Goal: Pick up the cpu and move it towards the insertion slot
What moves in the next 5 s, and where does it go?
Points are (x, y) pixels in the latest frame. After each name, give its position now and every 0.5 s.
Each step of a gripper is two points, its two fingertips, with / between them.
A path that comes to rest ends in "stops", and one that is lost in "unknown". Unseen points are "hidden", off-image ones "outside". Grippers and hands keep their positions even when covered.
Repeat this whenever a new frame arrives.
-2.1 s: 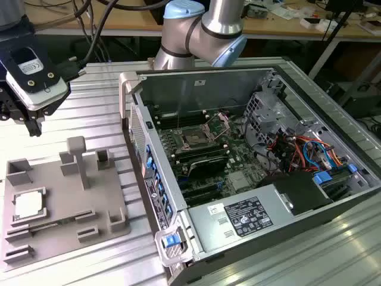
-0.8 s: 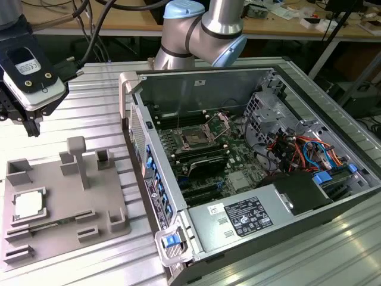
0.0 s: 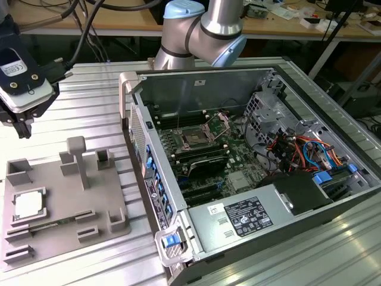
gripper: (30, 141)/(29, 142) (25, 143)/(24, 143) (25, 143)/(24, 143) (26, 143)/(23, 143) (32, 142)/(16, 145) (35, 141)/(13, 145) (36, 142)/(9, 146) (33, 146)/(6, 151) stops

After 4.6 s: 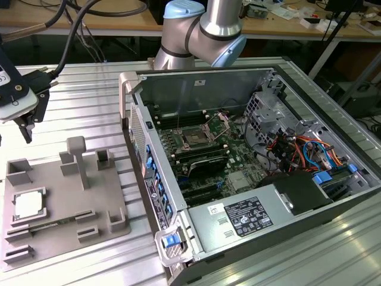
gripper: (32, 146)/(5, 151) (32, 146)/(5, 151) (32, 146)/(6, 151) (33, 147)/(6, 152) (33, 148)/(6, 153) (33, 150)/(7, 155) (33, 153)/(7, 158) (33, 156)/(7, 161) (34, 158)/(9, 164) stops

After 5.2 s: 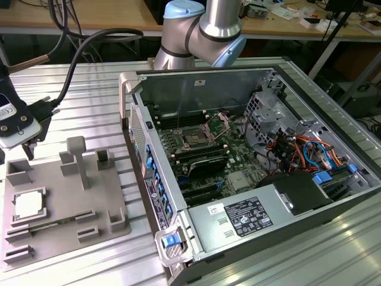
gripper: (34, 162)/(9, 167) (34, 166)/(9, 172) (35, 171)/(10, 176) (38, 170)/(7, 177) (40, 174)/(6, 181) (40, 176)/(6, 184) (40, 176)/(6, 184) (40, 176)/(6, 184) (40, 176)/(6, 184) (41, 179)/(8, 187) (43, 183)/(11, 191)

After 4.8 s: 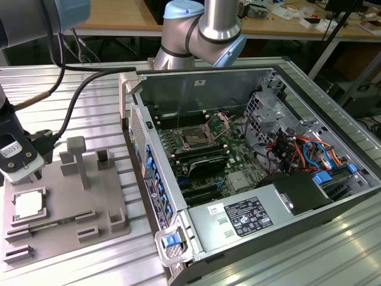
gripper: (42, 181)/(10, 189) (44, 186)/(12, 194) (46, 189)/(14, 198) (46, 192)/(15, 201) (49, 195)/(16, 204) (51, 198)/(16, 207) (50, 203)/(16, 213) (51, 205)/(17, 214) (51, 206)/(18, 215) stops

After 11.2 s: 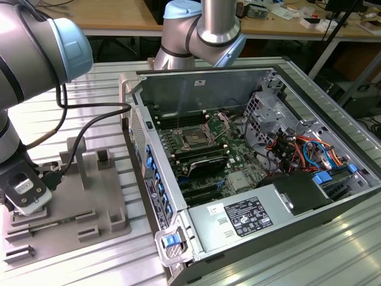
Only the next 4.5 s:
square silver CPU: (27, 202) (26, 201) (26, 200) (25, 199) (24, 198) (23, 198) (22, 197) stops
gripper: (47, 204)/(21, 211) (46, 203)/(20, 210) (45, 202)/(19, 209) (45, 201)/(18, 208) (44, 200)/(17, 207) (44, 200)/(17, 207) stops

